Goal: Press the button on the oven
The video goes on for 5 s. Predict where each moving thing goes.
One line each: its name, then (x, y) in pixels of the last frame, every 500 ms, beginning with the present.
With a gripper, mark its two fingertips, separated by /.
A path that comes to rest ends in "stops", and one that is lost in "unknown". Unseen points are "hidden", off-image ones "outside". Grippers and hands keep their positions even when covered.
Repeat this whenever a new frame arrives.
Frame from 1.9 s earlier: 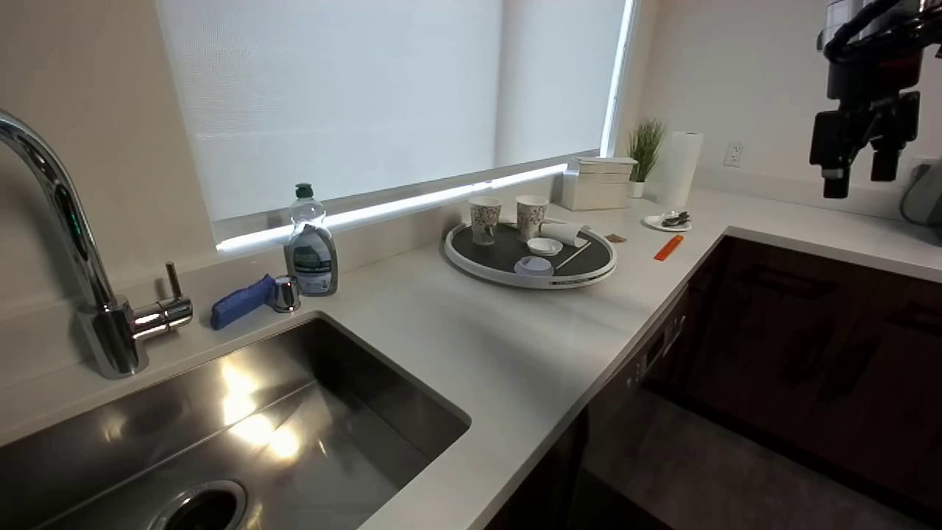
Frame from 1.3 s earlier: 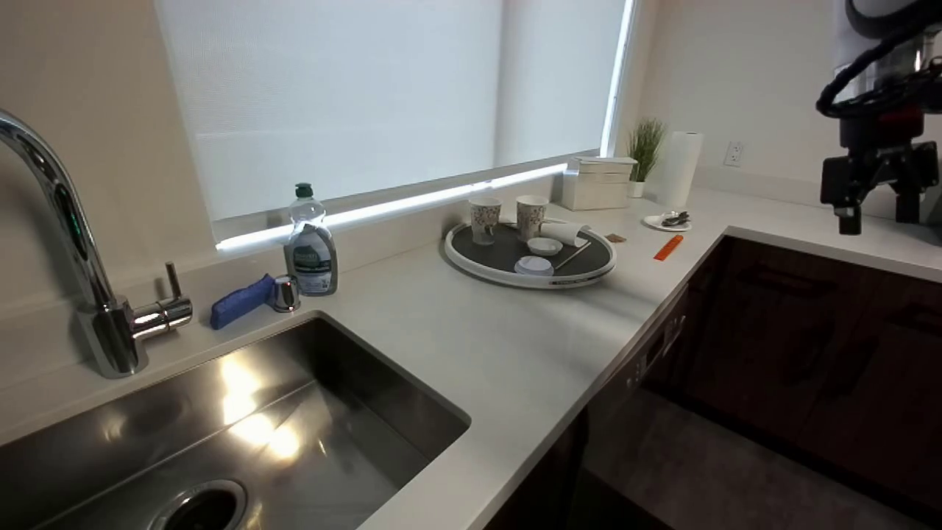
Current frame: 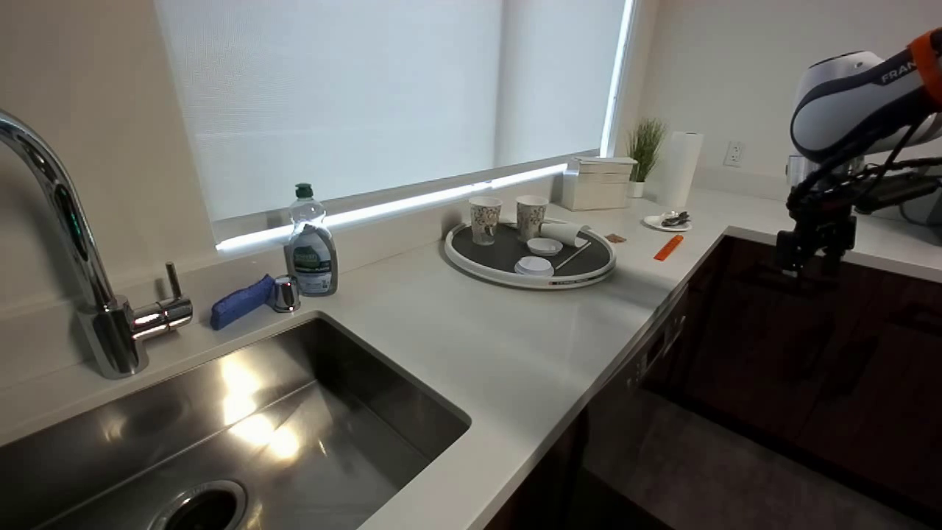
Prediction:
gripper: (828, 276)/(795, 289) (785, 285)/(766, 306) (760, 313)/(750, 334) (756, 315)/(746, 336) (749, 319)/(739, 340) (731, 331)/(727, 340) (711, 330)/(711, 330) (698, 330)/(698, 330) (691, 327)/(691, 327) (685, 325)/(684, 325) (680, 326)/(679, 326)

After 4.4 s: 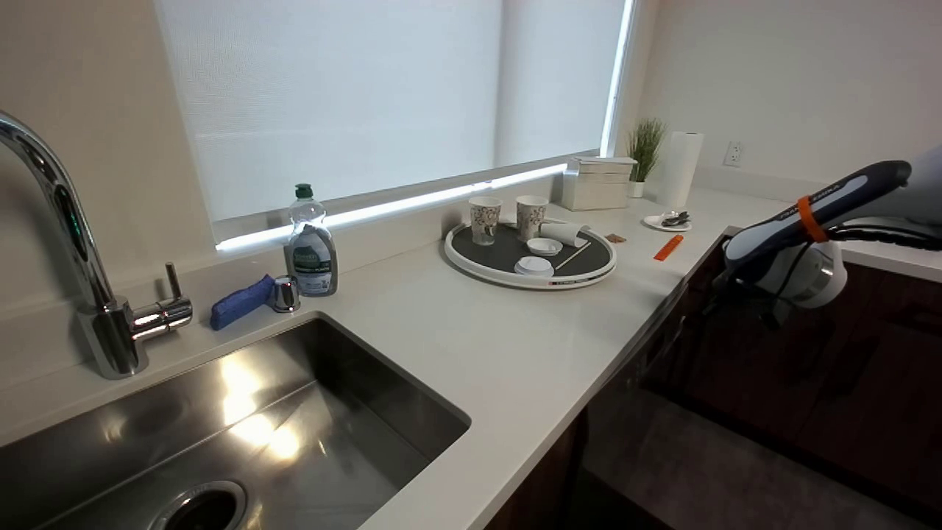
gripper: (686, 325)/(686, 325) (680, 326)/(680, 326) (680, 326)/(679, 326) (681, 326)/(681, 326) (690, 328)/(690, 329) (701, 333)/(701, 334) (710, 331)/(702, 339) (729, 326)/(713, 340) (743, 327)/(724, 340) (751, 323)/(731, 338) (763, 317)/(742, 331)

